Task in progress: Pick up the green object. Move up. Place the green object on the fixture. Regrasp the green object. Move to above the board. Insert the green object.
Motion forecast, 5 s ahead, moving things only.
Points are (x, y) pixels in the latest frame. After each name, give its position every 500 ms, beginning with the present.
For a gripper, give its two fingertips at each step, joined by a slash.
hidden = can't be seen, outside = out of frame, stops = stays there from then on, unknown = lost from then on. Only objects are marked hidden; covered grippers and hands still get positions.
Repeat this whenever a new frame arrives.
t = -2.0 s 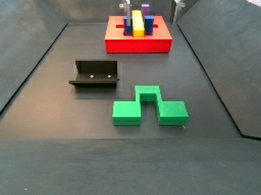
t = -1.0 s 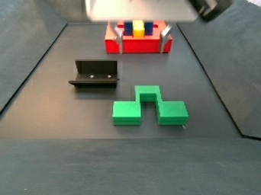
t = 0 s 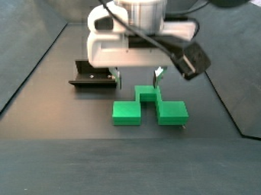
green arch-shaped block: (150, 107) (150, 107) (150, 107) (150, 107) (150, 107) (152, 106) (153, 106) (156, 106) (155, 105) (158, 94) (157, 89)
gripper: (119, 86)/(152, 86) (119, 90)/(153, 90) (123, 91)/(156, 91) (131, 89)/(163, 88) (132, 95)/(164, 95) (132, 96)/(163, 96) (141, 95)/(155, 94) (143, 95)/(157, 94) (142, 94)/(156, 93) (144, 81)/(159, 80) (143, 79)/(159, 79)

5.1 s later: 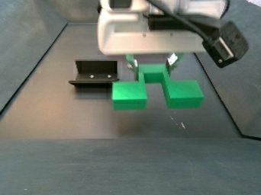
green arch-shaped block: (157, 89) (148, 69) (125, 40) (112, 23) (99, 21) (88, 20) (77, 22) (77, 30) (80, 40) (82, 47) (83, 52)
gripper: (142, 77)/(158, 77) (132, 53)/(151, 53) (114, 27)/(132, 27) (104, 8)/(122, 10) (92, 4)/(110, 7) (79, 2)/(97, 4) (67, 1)/(85, 2) (64, 9)/(80, 9) (70, 23)/(85, 23) (76, 30)/(90, 30) (78, 37)/(92, 38)

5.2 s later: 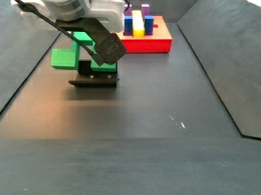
green arch-shaped block: (84, 54) (86, 57) (88, 61) (89, 63) (90, 66) stops
gripper: (79, 39)/(92, 40) (81, 44)/(94, 45) (83, 46)/(96, 47) (86, 48)/(99, 49) (78, 48)/(107, 49) (74, 43)/(104, 44) (71, 41)/(102, 39) (71, 42)/(101, 39) (72, 43)/(102, 40) (74, 42)/(102, 38) (77, 37)/(105, 33)

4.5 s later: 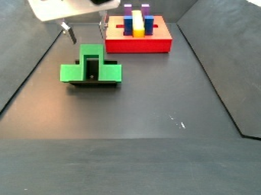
gripper: (74, 42)/(102, 38) (77, 37)/(105, 33) (83, 29)/(111, 26) (85, 27)/(113, 23) (82, 32)/(111, 27) (79, 30)/(108, 25) (67, 35)/(97, 32) (63, 36)/(93, 34) (74, 34)/(103, 32) (76, 42)/(104, 41) (78, 44)/(106, 43)

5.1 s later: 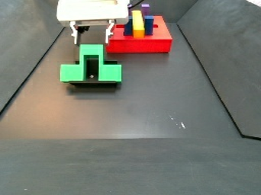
green arch-shaped block: (91, 67) (90, 67) (89, 67) (89, 67) (88, 67) (88, 67) (88, 64) (87, 54) (79, 20) hidden hidden
gripper: (77, 45)/(105, 44) (74, 48)/(103, 47) (72, 53)/(101, 53) (72, 55)/(101, 55) (81, 55)/(94, 55) (82, 55)/(95, 55) (82, 52)/(95, 52) (84, 52)/(96, 52) outside outside outside

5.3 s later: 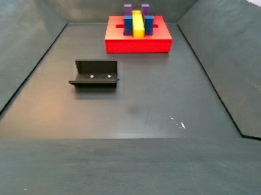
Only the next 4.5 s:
green arch-shaped block: hidden hidden hidden hidden (129, 0) (138, 0) (138, 0) (140, 0) (142, 0) (138, 1)

